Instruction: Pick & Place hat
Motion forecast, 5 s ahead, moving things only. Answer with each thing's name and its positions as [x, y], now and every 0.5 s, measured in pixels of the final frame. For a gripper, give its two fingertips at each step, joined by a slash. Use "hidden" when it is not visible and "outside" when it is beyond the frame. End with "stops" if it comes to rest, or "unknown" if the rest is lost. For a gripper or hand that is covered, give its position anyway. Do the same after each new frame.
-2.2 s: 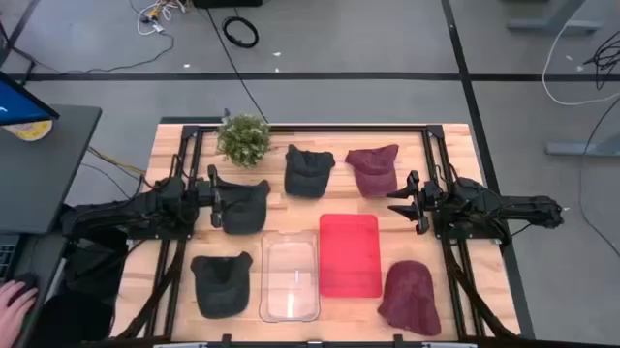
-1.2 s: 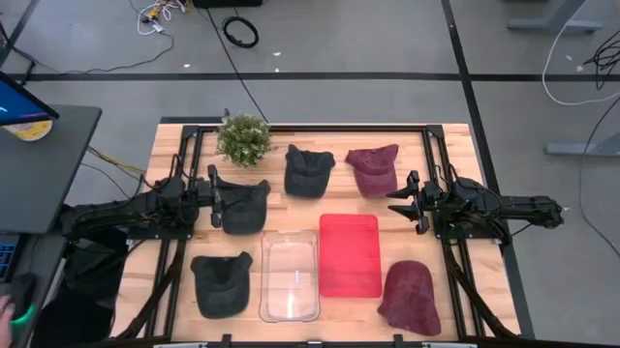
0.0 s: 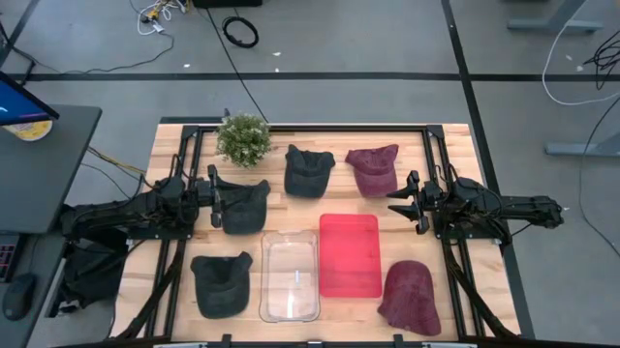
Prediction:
robot's right gripper: [388, 206]/[386, 196] [388, 206]/[386, 196] [388, 206]/[386, 196] [388, 206]/[386, 196] [388, 206]/[386, 196] [388, 206]/[386, 196] [388, 206]/[386, 196] [388, 206]/[387, 196] [393, 201]/[392, 189] [468, 176]/[463, 163] [509, 173]/[501, 159]

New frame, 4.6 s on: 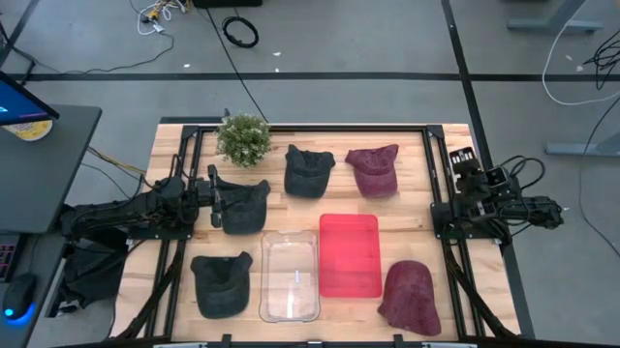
robot's right gripper: [470, 176]/[464, 163] [519, 180]/[511, 165] [444, 139]/[441, 127] [425, 131]/[421, 119] [395, 194]/[394, 183] [409, 231]/[412, 219] [430, 287]/[433, 274] [427, 310]/[430, 296] [416, 334]/[416, 320] [417, 311]/[418, 298] [413, 304]/[415, 292]

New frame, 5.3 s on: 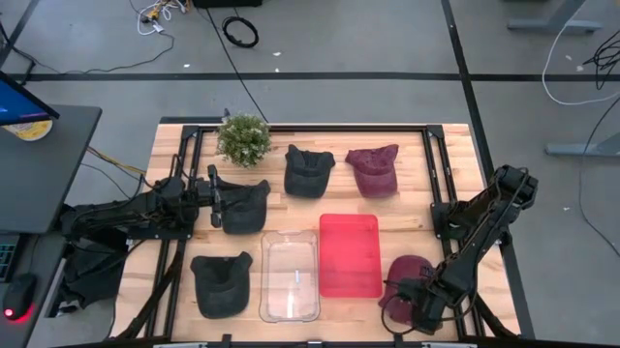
maroon cap: [411, 293] [411, 293] [411, 293] [411, 293] [412, 297] [416, 300] [404, 287] [371, 260] [351, 247] [350, 252] [347, 250]
robot's right gripper: [418, 313]/[419, 302] [419, 303]/[421, 292] [411, 287]/[413, 276] [412, 288]/[414, 277] [412, 288]/[414, 280] [422, 289]/[422, 288] [412, 272]/[412, 272] [369, 247]/[369, 247] [350, 236]/[350, 236] [352, 242]/[352, 242] [349, 243]/[349, 237]

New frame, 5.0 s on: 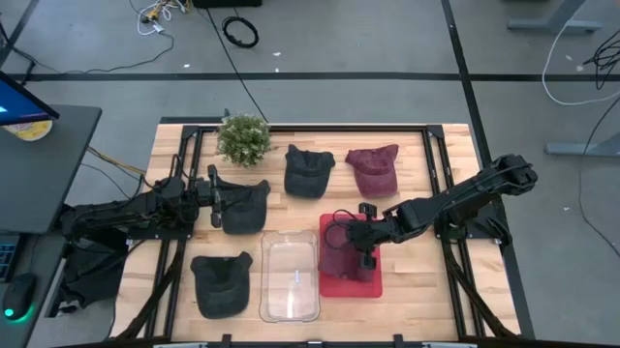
maroon cap: [373, 170] [373, 170] [373, 170] [373, 170] [373, 170] [375, 170] [377, 171] [376, 179] [369, 199] [361, 219] [351, 242]
robot's right gripper: [349, 243]/[349, 237] [351, 241]/[351, 230] [357, 217]/[359, 207] [362, 191]/[364, 182] [375, 174]/[377, 165] [378, 172]/[379, 164] [381, 171]/[381, 171] [378, 174]/[378, 174] [375, 192]/[375, 192] [367, 218]/[367, 218] [353, 243]/[353, 243]

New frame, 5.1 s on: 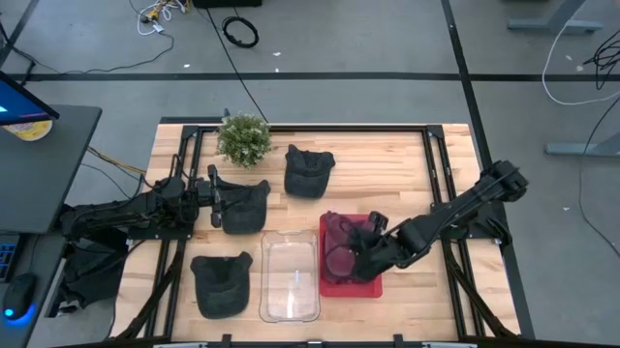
robot's right gripper: [352, 245]/[352, 245] [349, 255]/[349, 255] [347, 257]/[347, 256] [347, 257]/[347, 257] [346, 260]/[349, 253] [346, 262]/[349, 251] [342, 252]/[344, 242] [328, 233]/[330, 224] [314, 205]/[317, 195] [312, 179]/[315, 170] [309, 167]/[311, 158]

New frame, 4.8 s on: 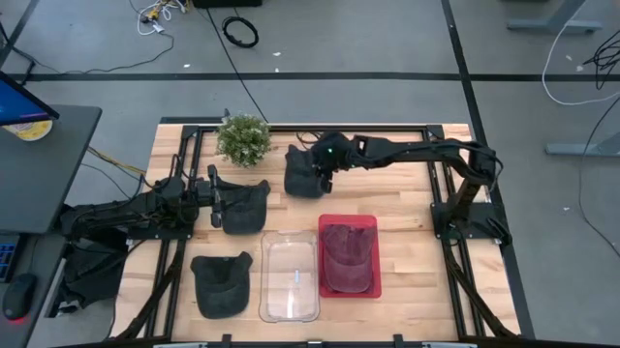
dark grey cap: [309, 172] [309, 172] [307, 172] [307, 173] [302, 177] [293, 213] [289, 252] [287, 273] [288, 276] [290, 281] [290, 281]
robot's right gripper: [310, 170]/[312, 161] [310, 169]/[312, 160] [310, 176]/[312, 168] [311, 176]/[311, 176] [308, 179]/[308, 179] [302, 215]/[302, 215] [301, 259]/[301, 259] [297, 280]/[297, 280] [302, 281]/[302, 281] [302, 285]/[302, 281] [297, 289]/[295, 275]

